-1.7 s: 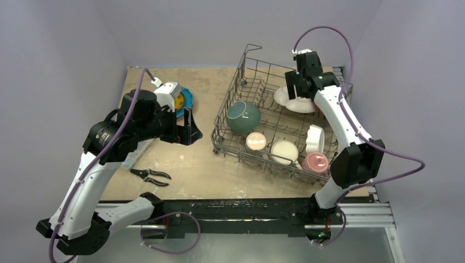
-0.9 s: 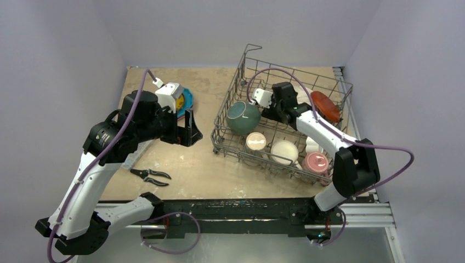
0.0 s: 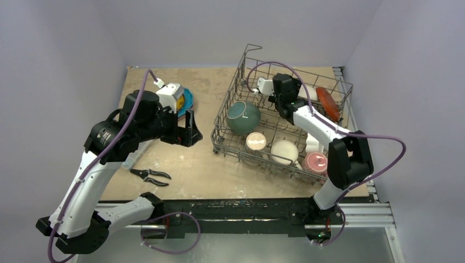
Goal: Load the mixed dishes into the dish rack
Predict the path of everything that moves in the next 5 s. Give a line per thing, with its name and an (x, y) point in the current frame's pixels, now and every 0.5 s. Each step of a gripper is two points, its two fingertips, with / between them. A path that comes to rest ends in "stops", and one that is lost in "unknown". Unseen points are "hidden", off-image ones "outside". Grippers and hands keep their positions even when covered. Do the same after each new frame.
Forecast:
white divided plate: (300, 94) (303, 94) (303, 94) (302, 93) (287, 78) (277, 75) (265, 73) (240, 82) (205, 106) (175, 132) (185, 136)
left gripper: (202, 136)/(193, 111) (202, 136)/(192, 112) (201, 133)/(191, 108) (203, 132)/(192, 105) (209, 122)/(191, 93) (219, 108)/(197, 86) (227, 94)/(215, 96) (226, 93)/(217, 102) (196, 115)/(190, 119) (167, 139)/(162, 144) (175, 140)/(171, 144)
right gripper: (285, 105)/(292, 100) (293, 102)/(300, 96) (293, 101)/(300, 96) (292, 100)/(299, 95) (289, 84)/(293, 85) (286, 84)/(290, 87) (272, 85)/(279, 90) (253, 87)/(262, 93) (250, 74)/(262, 85) (288, 68)/(304, 74) (287, 105)/(298, 105)

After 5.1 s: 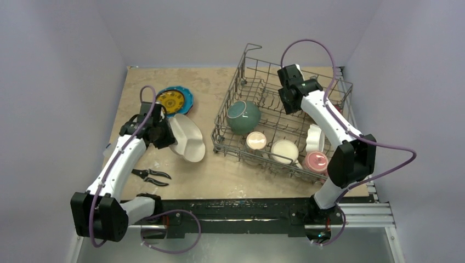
white divided plate: (187, 137) (190, 139) (190, 137) (188, 145) stops
red plate: (322, 110) (322, 110) (323, 110) (324, 109) (325, 105) (324, 98) (321, 90) (312, 84) (288, 82) (267, 82) (251, 86)
left gripper: (177, 140)/(173, 145) (179, 140)/(176, 144) (179, 137)/(176, 142) (178, 144)/(168, 151) (177, 145)/(163, 154) (177, 145)/(162, 154) (178, 146)/(163, 154) (186, 140)/(172, 147) (209, 121)/(198, 126) (226, 105)/(218, 109) (232, 97)/(227, 102)
right gripper: (286, 113)/(296, 111) (292, 123)/(300, 118) (291, 114)/(299, 113) (294, 115)/(303, 116) (302, 109)/(309, 107) (308, 100)/(313, 98) (310, 92)/(315, 91) (308, 88)/(313, 88) (301, 89)/(305, 92) (290, 92)/(295, 97) (273, 100)/(278, 103)

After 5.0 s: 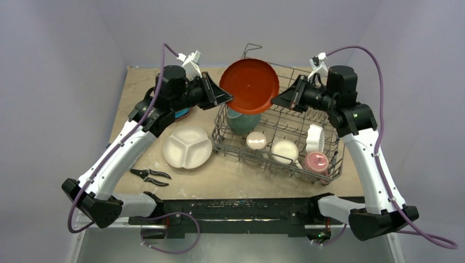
red plate: (249, 86) (205, 79) (211, 84) (217, 88) (230, 86) (236, 85) (230, 83) (229, 83) (225, 85) (216, 86) (215, 87)
left gripper: (232, 97)/(227, 101) (191, 94)/(186, 101) (198, 97)/(193, 103) (204, 100)/(200, 104) (218, 97)/(213, 101) (223, 96)/(218, 99) (217, 94)/(213, 97) (215, 94)/(211, 98) (212, 96)/(207, 99) (202, 97)/(198, 101) (204, 96)/(200, 101)
right gripper: (272, 100)/(277, 104) (292, 62)/(311, 73) (296, 82)/(312, 89) (300, 102)/(312, 105) (301, 107)/(312, 109) (301, 109)/(312, 112) (300, 109)/(311, 112) (300, 105)/(307, 107) (303, 98)/(307, 98) (304, 70)/(308, 72) (303, 69)/(307, 72)

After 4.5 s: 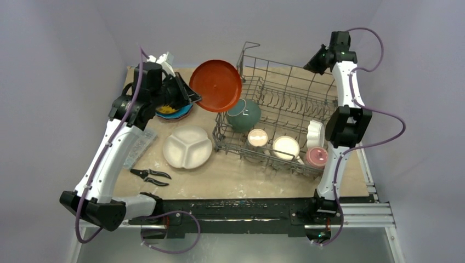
red plate: (215, 86) (215, 87) (215, 88) (215, 89) (215, 90) (216, 91) (216, 93) (216, 94) stops
left gripper: (201, 97)/(197, 101) (205, 96)/(200, 101) (208, 95)/(203, 100) (212, 95)/(207, 100) (215, 94)/(210, 99) (218, 94)/(213, 99) (222, 93)/(216, 99) (225, 92)/(220, 98) (229, 92)/(223, 98) (232, 91)/(226, 97) (236, 90)/(229, 97)
right gripper: (304, 68)/(308, 70) (303, 69)/(307, 72) (302, 71)/(306, 74) (301, 73)/(306, 76) (300, 75)/(305, 77) (299, 76)/(304, 79) (298, 78)/(303, 81) (297, 80)/(302, 82) (296, 82)/(302, 84) (295, 83)/(301, 86) (295, 85)/(300, 88)

